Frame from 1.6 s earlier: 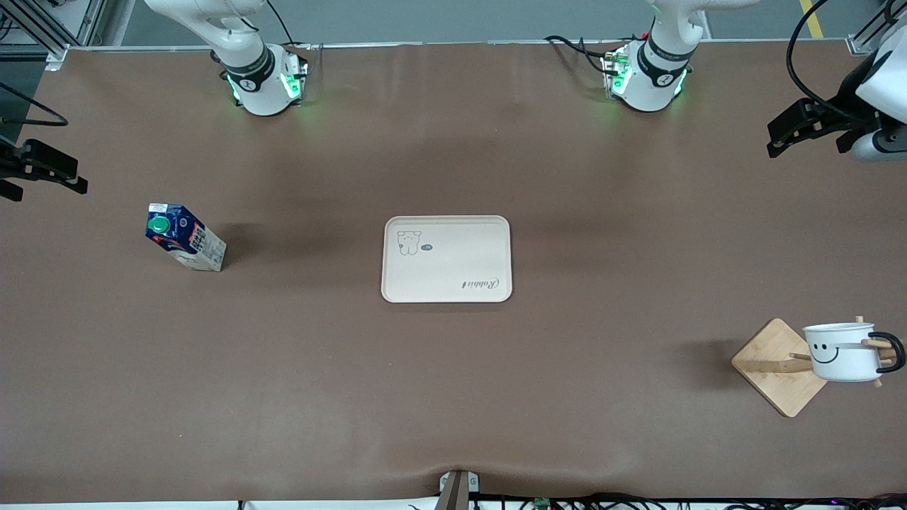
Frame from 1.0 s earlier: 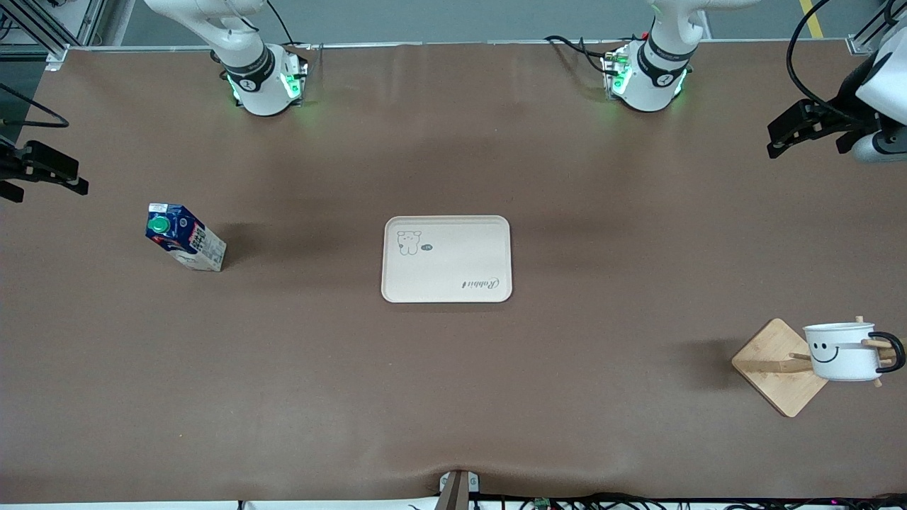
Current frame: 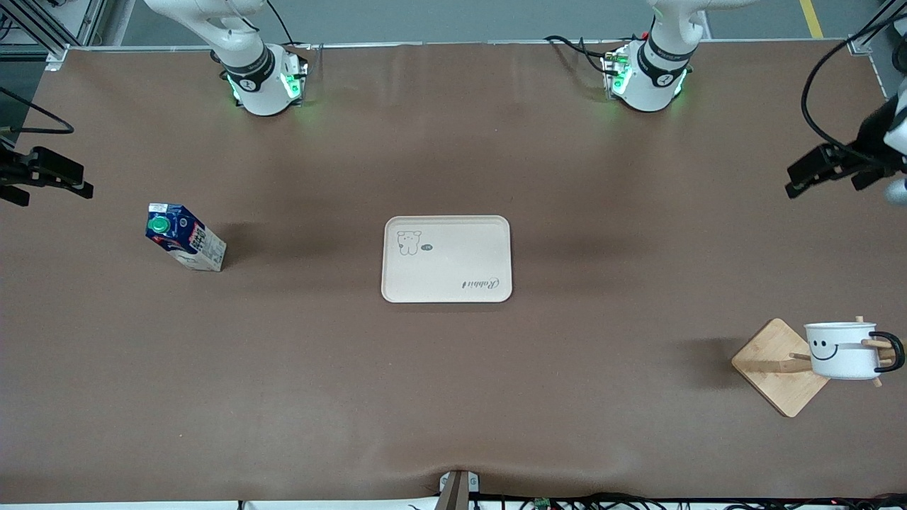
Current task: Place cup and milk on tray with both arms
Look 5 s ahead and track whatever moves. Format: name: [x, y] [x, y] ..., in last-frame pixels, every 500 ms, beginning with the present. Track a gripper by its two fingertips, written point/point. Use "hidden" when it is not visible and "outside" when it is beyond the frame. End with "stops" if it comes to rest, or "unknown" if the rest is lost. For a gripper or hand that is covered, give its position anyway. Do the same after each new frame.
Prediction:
blue and white milk carton: [186, 237] [186, 237] [186, 237] [186, 237] [186, 237] [186, 237] [186, 237] [186, 237] [187, 237] [191, 238] [218, 244]
white smiley cup: [848, 350] [848, 349] [849, 349] [849, 350] [849, 349] [848, 351] [845, 355] [840, 360] [831, 356] [814, 345] [789, 334]
robot's left gripper: [792, 195]/[852, 188] [811, 265]/[864, 254] [813, 302]/[859, 289] [807, 331]/[847, 317] [807, 340]/[829, 332] [809, 340]/[815, 338] [806, 343]/[811, 342] [801, 347]/[806, 346] [792, 342]/[797, 341] [778, 333]/[782, 332] [765, 321]/[770, 320]
robot's right gripper: [30, 200]/[90, 193] [40, 205]/[98, 198] [87, 227]/[138, 220] [105, 232]/[150, 230] [128, 230]/[170, 229] [125, 221]/[168, 227] [140, 222]/[181, 227] [146, 221]/[186, 226] [156, 224]/[189, 227] [152, 221]/[181, 224] [135, 226]/[167, 228]

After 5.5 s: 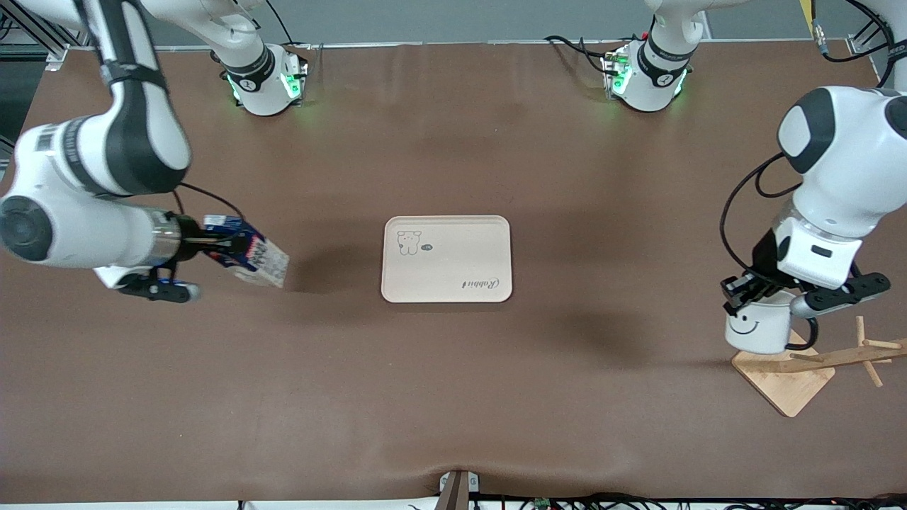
blue and white milk carton: [247, 251] [347, 229] hidden hidden hidden hidden [404, 239] stops
white smiley cup: [764, 323] [701, 309] [645, 290] [589, 270] [544, 258] hidden [497, 230] [490, 233] stops
robot's left gripper: [732, 312]/[736, 310] [670, 297]/[674, 295] [609, 272]/[614, 270] [560, 256]/[564, 254] [519, 243]/[523, 242] [492, 231]/[496, 230] [475, 228]/[478, 226] [464, 235]/[467, 232] [472, 245]/[476, 242] [463, 268]/[483, 247] [535, 281]/[569, 253]
robot's right gripper: [211, 239]/[241, 243] [328, 213]/[358, 222] [400, 205]/[429, 211] [399, 221]/[427, 225] [394, 227]/[422, 231] [385, 230]/[426, 236] [373, 228]/[417, 234] [317, 233]/[365, 245] [190, 245]/[242, 251] [85, 232]/[142, 230] [40, 213]/[97, 207]

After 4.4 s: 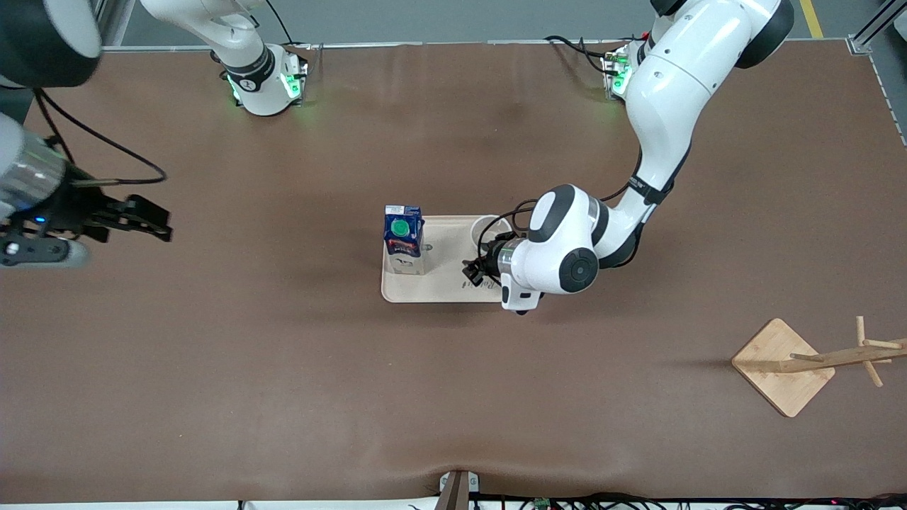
robot's left gripper: [465, 263]/[480, 247] [510, 281]/[542, 252] [627, 275]/[667, 250] [726, 243]/[780, 229] [780, 197]/[842, 184] [806, 156]/[873, 147] [792, 142]/[860, 135] [793, 140]/[860, 132] [788, 143]/[854, 135] [774, 152]/[837, 147] [769, 153]/[832, 148]
robot's right gripper: [107, 236]/[165, 235] [42, 215]/[98, 210] [43, 211]/[100, 205] [57, 196]/[112, 197] [37, 191]/[96, 193] [28, 187]/[89, 189] [26, 183]/[86, 187] [23, 176]/[83, 180] [22, 179]/[82, 184] outside/[58, 182] outside/[49, 173]

